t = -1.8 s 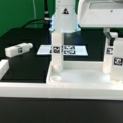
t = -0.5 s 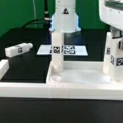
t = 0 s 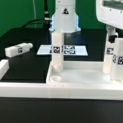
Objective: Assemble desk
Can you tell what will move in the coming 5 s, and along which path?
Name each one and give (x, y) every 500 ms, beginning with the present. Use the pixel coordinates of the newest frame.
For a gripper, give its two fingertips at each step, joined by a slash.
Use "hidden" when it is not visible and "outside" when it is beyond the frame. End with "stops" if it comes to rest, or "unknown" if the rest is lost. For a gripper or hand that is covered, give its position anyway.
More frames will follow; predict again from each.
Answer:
gripper: (115, 43)/outside (110, 43)/outside (107, 43)/outside (110, 45)/outside (114, 45)/outside (117, 46)/outside (116, 45)/outside (117, 45)/outside (119, 45)/outside (115, 44)/outside (111, 44)/outside

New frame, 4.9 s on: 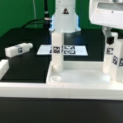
gripper: (112, 44)/outside (111, 46)/outside (110, 47)/outside (109, 48)/outside (115, 49)/outside (115, 48)/outside (116, 48)/outside (116, 48)/outside (118, 48)/outside (113, 46)/outside (110, 47)/outside

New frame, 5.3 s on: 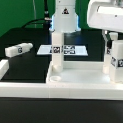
white desk top: (85, 75) (85, 75) (85, 75) (84, 75) (82, 74) (84, 75) stops
gripper: (112, 48)/outside (111, 49)/outside (108, 50)/outside (113, 50)/outside (115, 50)/outside (114, 51)/outside (115, 50)/outside (116, 50)/outside (119, 50)/(122, 53) (118, 49)/outside (114, 49)/outside

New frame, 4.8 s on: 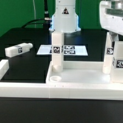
gripper: (116, 48)/outside (112, 49)/outside (110, 50)/outside (109, 51)/outside (116, 51)/outside (115, 51)/outside (114, 51)/outside (115, 51)/outside (114, 50)/outside (110, 50)/outside (107, 51)/outside

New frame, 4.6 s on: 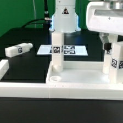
gripper: (109, 50)/outside (108, 51)/outside (108, 52)/outside (107, 53)/outside (113, 54)/outside (114, 53)/outside (114, 53)/outside (117, 52)/outside (118, 52)/outside (120, 52)/outside (120, 52)/outside

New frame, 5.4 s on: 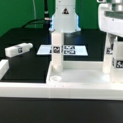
white desk leg: (118, 63) (118, 63) (118, 63) (118, 63) (118, 63) (117, 63) (114, 63) (110, 62) (107, 61) stops
white desk top: (84, 75) (84, 75) (84, 75) (84, 75) (84, 75) (84, 75) (82, 74) (79, 73) (77, 72) stops
white desk leg: (58, 52) (58, 52) (58, 52) (58, 52) (58, 51) (58, 51) (57, 50) (56, 48) (55, 47) stops
white desk leg: (109, 52) (109, 52) (109, 52) (109, 52) (110, 52) (110, 52) (108, 52) (107, 51) (105, 51) stops
gripper: (116, 51)/outside (113, 51)/outside (108, 52)/outside (107, 54)/outside (110, 54)/outside (113, 54)/outside (105, 53)/(117, 55) (95, 42)/(119, 44) (65, 31)/(90, 32) (57, 30)/(82, 32) (33, 28)/(55, 29)

